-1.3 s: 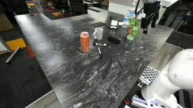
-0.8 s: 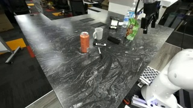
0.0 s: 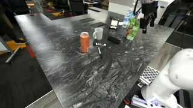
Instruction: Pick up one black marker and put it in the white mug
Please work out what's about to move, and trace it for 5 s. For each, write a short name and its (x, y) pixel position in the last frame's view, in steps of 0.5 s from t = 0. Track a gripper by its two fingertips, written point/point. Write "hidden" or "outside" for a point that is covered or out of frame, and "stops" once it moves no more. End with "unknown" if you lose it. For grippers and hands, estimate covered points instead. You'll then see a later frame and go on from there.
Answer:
gripper: (151, 26)/(145, 33) (141, 25)/(137, 32) (131, 27)/(130, 33) (122, 28)/(122, 34) (119, 29)/(119, 34) (115, 28)/(115, 33) (107, 30)/(107, 35) (101, 34)/(101, 39) (98, 38)/(98, 42) (98, 38)/(97, 42) (97, 41)/(96, 45)

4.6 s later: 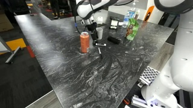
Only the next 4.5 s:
black and white dry-erase marker: (100, 44) (100, 44) (100, 44) (100, 44) (100, 44) (97, 38) (95, 30) (92, 22) (95, 22) (96, 25)
gripper: (97, 38)/(97, 43) (96, 41)/(96, 46) (97, 40)/(96, 46) (97, 42)/(97, 46) (98, 43)/(98, 44) (97, 43)/(97, 43) (93, 34)/(93, 35) (90, 20)/(91, 21) (95, 19)/(94, 20) (96, 23)/(96, 24)

